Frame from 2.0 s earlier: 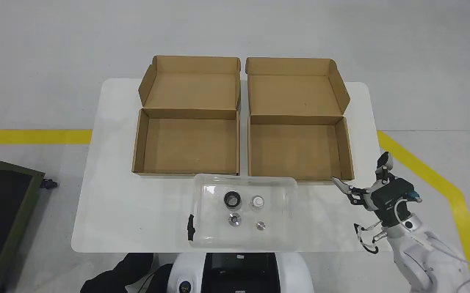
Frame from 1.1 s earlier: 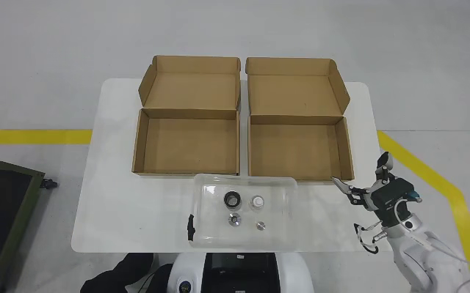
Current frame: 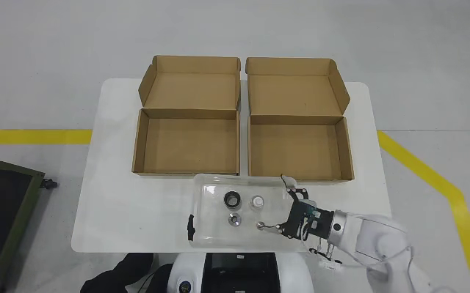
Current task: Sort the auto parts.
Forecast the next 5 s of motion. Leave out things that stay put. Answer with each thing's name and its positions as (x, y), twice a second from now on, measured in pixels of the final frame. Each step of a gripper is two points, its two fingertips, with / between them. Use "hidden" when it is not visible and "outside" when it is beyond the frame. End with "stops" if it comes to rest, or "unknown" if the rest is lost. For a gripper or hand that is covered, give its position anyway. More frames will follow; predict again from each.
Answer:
white spray bottle: (257, 203) (257, 203) (257, 203) (257, 203) (258, 202) (263, 184) (279, 153) (287, 142) (273, 150) (270, 146) (268, 145)
robot's right gripper: (260, 231)/(278, 177) (252, 235)/(265, 184) (251, 224)/(261, 187) (250, 210)/(254, 193) (251, 210)/(255, 194) (253, 198)/(258, 179) (273, 158)/(282, 137) (285, 151)/(294, 128) (262, 160)/(270, 144) (264, 148)/(271, 135) (261, 148)/(268, 136)

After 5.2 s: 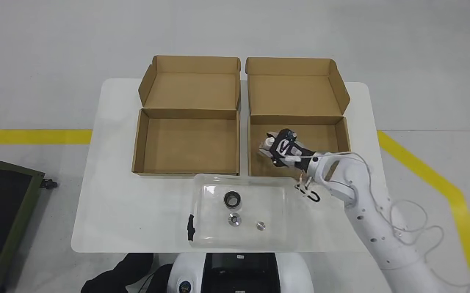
small yellowish part with silver top: (261, 226) (261, 226) (261, 226) (261, 226) (261, 226) hidden hidden hidden (253, 210) (258, 170) (269, 142)
robot's right gripper: (259, 149)/(266, 137) (254, 160)/(274, 127) (258, 183)/(277, 133) (267, 230)/(276, 174) (264, 228)/(267, 188) (263, 239)/(261, 200) (261, 238)/(258, 208) (259, 226)/(258, 219) (252, 214)/(252, 206) (254, 174)/(256, 165) (260, 148)/(265, 137)

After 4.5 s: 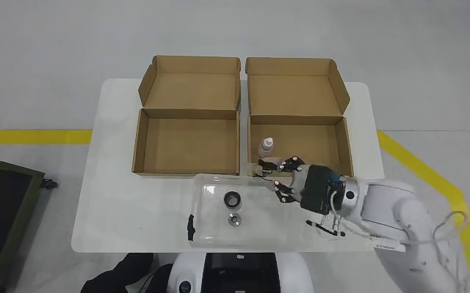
small yellowish part with silver top: (258, 170) (269, 142) (288, 125) (271, 142) (264, 154) (276, 152) (287, 149) hidden hidden hidden (287, 149)
robot's right gripper: (254, 174)/(256, 165) (260, 148)/(265, 137) (289, 128)/(296, 113) (268, 146)/(274, 133) (254, 164)/(257, 155) (269, 155)/(272, 148) (285, 150)/(288, 144) (284, 151)/(287, 146) (281, 156)/(286, 146) (279, 163)/(298, 124) (267, 195)/(283, 143)

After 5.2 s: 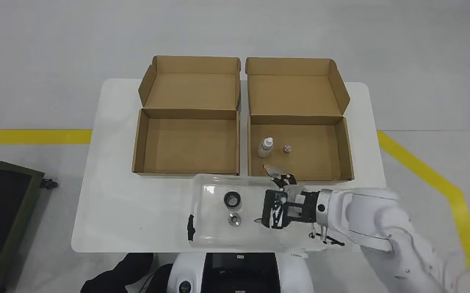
silver metal bushing: (234, 219) (234, 219) (234, 219) (234, 219) (234, 219) (234, 219) (228, 220) (222, 199) (237, 167) (250, 146) (248, 151)
robot's right gripper: (256, 223)/(264, 167) (251, 231)/(252, 187) (247, 231)/(246, 206) (237, 235)/(236, 210) (232, 232)/(231, 209) (230, 228)/(230, 213) (224, 229)/(224, 212) (217, 208)/(219, 189) (224, 175)/(230, 151) (239, 161)/(250, 133) (244, 159)/(254, 132)

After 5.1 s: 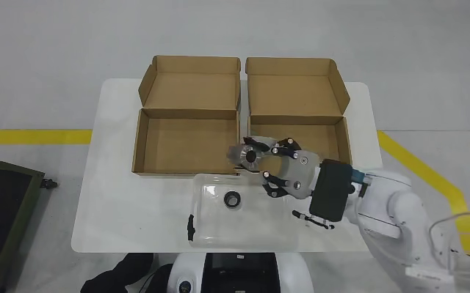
silver metal bushing: (245, 155) (225, 164) (199, 167) (191, 160) (187, 155) hidden hidden hidden (198, 154) stops
robot's right gripper: (236, 167)/(244, 141) (216, 174)/(221, 153) (191, 176)/(195, 157) (179, 166)/(183, 150) (183, 156)/(187, 142) (188, 157)/(192, 144) (187, 161)/(194, 139) (182, 167)/(192, 131) (198, 204)/(204, 155) (218, 224)/(219, 179) (231, 222)/(232, 184)

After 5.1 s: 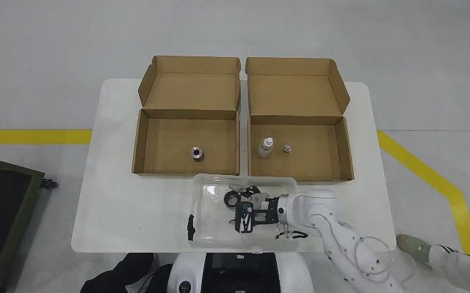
dark hollow metal cylinder: (232, 199) (231, 200) (226, 200) (226, 192) (229, 177) (240, 152) (252, 128) (243, 135) (225, 150) (215, 156) (209, 152)
robot's right gripper: (231, 224)/(232, 185) (225, 217)/(227, 185) (222, 212)/(224, 190) (218, 210)/(221, 186) (219, 197)/(224, 167) (228, 165)/(240, 129) (242, 146)/(258, 105) (233, 151)/(247, 114) (215, 165)/(224, 134) (206, 171)/(213, 145) (203, 160)/(211, 139)

